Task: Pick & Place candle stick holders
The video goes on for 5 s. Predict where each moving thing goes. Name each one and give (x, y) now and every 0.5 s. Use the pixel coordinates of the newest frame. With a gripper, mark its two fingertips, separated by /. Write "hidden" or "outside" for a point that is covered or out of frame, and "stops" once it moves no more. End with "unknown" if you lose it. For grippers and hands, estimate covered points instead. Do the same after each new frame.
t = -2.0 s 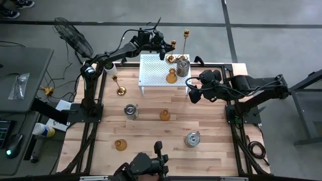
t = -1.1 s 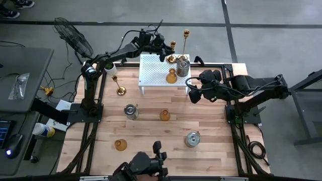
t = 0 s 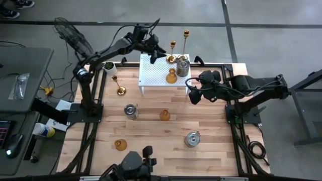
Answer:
robot's left gripper: (165, 52)/(166, 55) (154, 56)/(155, 60) (145, 64)/(146, 68) (145, 76)/(146, 80) (146, 81)/(148, 85) (144, 83)/(146, 87) (143, 87)/(145, 91) stops
robot's right gripper: (188, 87)/(196, 80) (188, 88)/(195, 81) (195, 92)/(202, 84) (201, 103)/(205, 96) (204, 117)/(206, 108) (206, 126)/(207, 117) (205, 139)/(205, 130) (204, 141)/(204, 131) (200, 140)/(198, 130) (199, 141)/(197, 130) (197, 147)/(196, 133)

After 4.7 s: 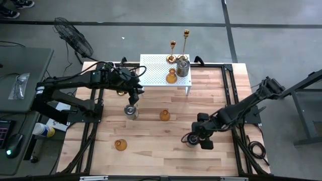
silver metal pot: (192, 139) hidden hidden hidden hidden (190, 126) (186, 116) (181, 104) (179, 99) (177, 97) (175, 97)
robot's left gripper: (143, 87)/(144, 91) (143, 87)/(144, 91) (143, 87)/(144, 91) (143, 87)/(144, 91) (143, 87)/(144, 91) (143, 85)/(144, 90) (148, 85)/(149, 90) (163, 89)/(163, 95) (175, 89)/(174, 102) (176, 89)/(176, 102) (177, 92)/(176, 105)
robot's right gripper: (198, 143)/(197, 129) (195, 147)/(195, 132) (193, 150)/(192, 135) (192, 149)/(190, 137) (194, 147)/(193, 135) (194, 138)/(190, 125) (191, 123)/(187, 110) (185, 111)/(182, 98) (183, 106)/(182, 93) (178, 104)/(177, 91) (175, 103)/(175, 90)

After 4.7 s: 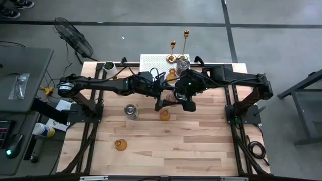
silver metal pot: (176, 97) (175, 97) (175, 97) (174, 97) (174, 97) (174, 97) (174, 97) (168, 89) (160, 78) (153, 67) (151, 62)
robot's left gripper: (177, 91)/(176, 104) (177, 94)/(176, 107) (177, 95)/(176, 108) (177, 96)/(175, 110) (177, 96)/(176, 108) (177, 95)/(176, 107) (176, 95)/(176, 107) (167, 83)/(170, 96) (155, 66)/(160, 78) (151, 59)/(156, 70) (151, 57)/(152, 67)
robot's right gripper: (177, 103)/(176, 90) (175, 103)/(174, 90) (174, 102)/(174, 90) (173, 99)/(174, 86) (173, 98)/(173, 86) (173, 99)/(173, 86) (170, 95)/(171, 81) (183, 83)/(188, 70) (194, 80)/(199, 66) (204, 83)/(210, 71) (200, 80)/(207, 71)

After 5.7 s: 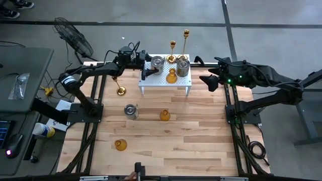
silver metal pot: (157, 65) (158, 64) (160, 64) (162, 64) (164, 64) stops
robot's left gripper: (158, 60)/(159, 70) (160, 60)/(160, 70) (162, 58)/(163, 68) (164, 61)/(165, 71) (164, 60)/(166, 70) (164, 59)/(167, 70) (164, 58)/(167, 70) (166, 55)/(168, 66) (167, 51)/(168, 63) (158, 55)/(158, 61) (154, 66)/(154, 66)

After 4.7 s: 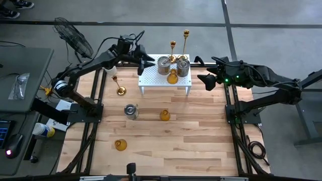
robot's left gripper: (155, 60)/(155, 64) (154, 66)/(154, 67) (155, 65)/(155, 65) (158, 67)/(158, 67) (160, 67)/(160, 67) (161, 68)/(161, 68) (162, 68)/(162, 68) (161, 67)/(161, 67) (156, 61)/(156, 61) (142, 58)/(142, 58) (125, 59)/(125, 59)

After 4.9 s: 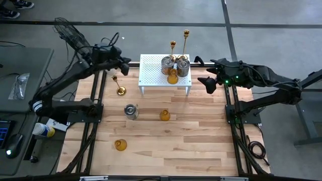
gold candlestick holder: (119, 87) (119, 87) (119, 87) (119, 87) (119, 87) (119, 87) (119, 87) (119, 87) (121, 87) (126, 74) (134, 65)
robot's left gripper: (131, 60)/(131, 60) (120, 63)/(120, 63) (114, 67)/(120, 67) (114, 73)/(120, 74) (113, 76)/(119, 78) (111, 78)/(117, 80) (112, 77)/(118, 79) (112, 79)/(117, 81) (113, 80)/(117, 81) (114, 65)/(119, 66) (119, 53)/(123, 54)

